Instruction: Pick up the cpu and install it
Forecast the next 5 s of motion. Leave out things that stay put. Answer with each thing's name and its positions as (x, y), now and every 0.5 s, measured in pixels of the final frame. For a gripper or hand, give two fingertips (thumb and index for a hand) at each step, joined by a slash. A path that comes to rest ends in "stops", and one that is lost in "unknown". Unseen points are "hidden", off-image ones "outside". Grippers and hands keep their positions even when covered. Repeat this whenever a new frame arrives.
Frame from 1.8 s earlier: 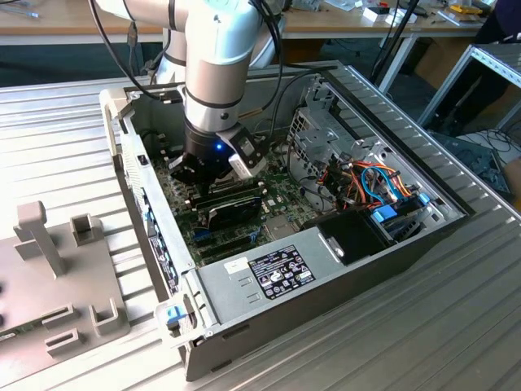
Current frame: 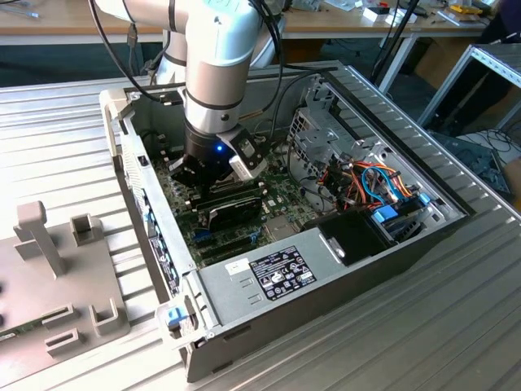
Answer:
white-gloved human hand: outside outside outside outside (456, 10)/(450, 8) (446, 15)/(440, 13) (435, 19)/(428, 17) (439, 18)/(432, 15) (454, 25)/(448, 24) (477, 39)/(472, 41) (481, 42)/(476, 44)

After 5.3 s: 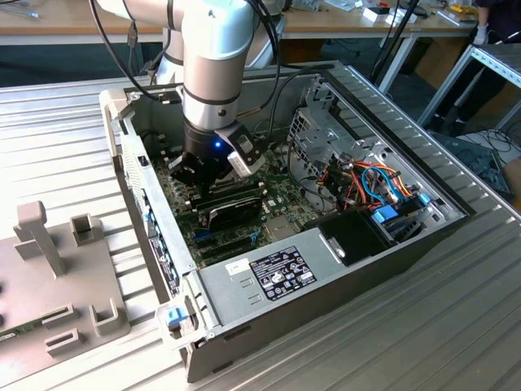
white-gloved human hand: (481, 42)/(476, 44) (486, 35)/(478, 41) (498, 30)/(490, 38) (518, 29)/(515, 37) (519, 29)/(519, 37) (519, 28)/(519, 35) (519, 26)/(519, 33) (517, 30)/(519, 37) (513, 39)/(519, 45) (512, 38)/(519, 45) (471, 26)/(470, 27)
gripper: (205, 192)/(205, 192) (205, 190)/(205, 190) (206, 189)/(205, 189) (206, 184)/(206, 185) (206, 180)/(206, 181) (207, 180)/(207, 180) (219, 177)/(218, 177) (225, 174)/(225, 174) (222, 168)/(222, 168) (222, 165)/(221, 165) (224, 164)/(224, 164)

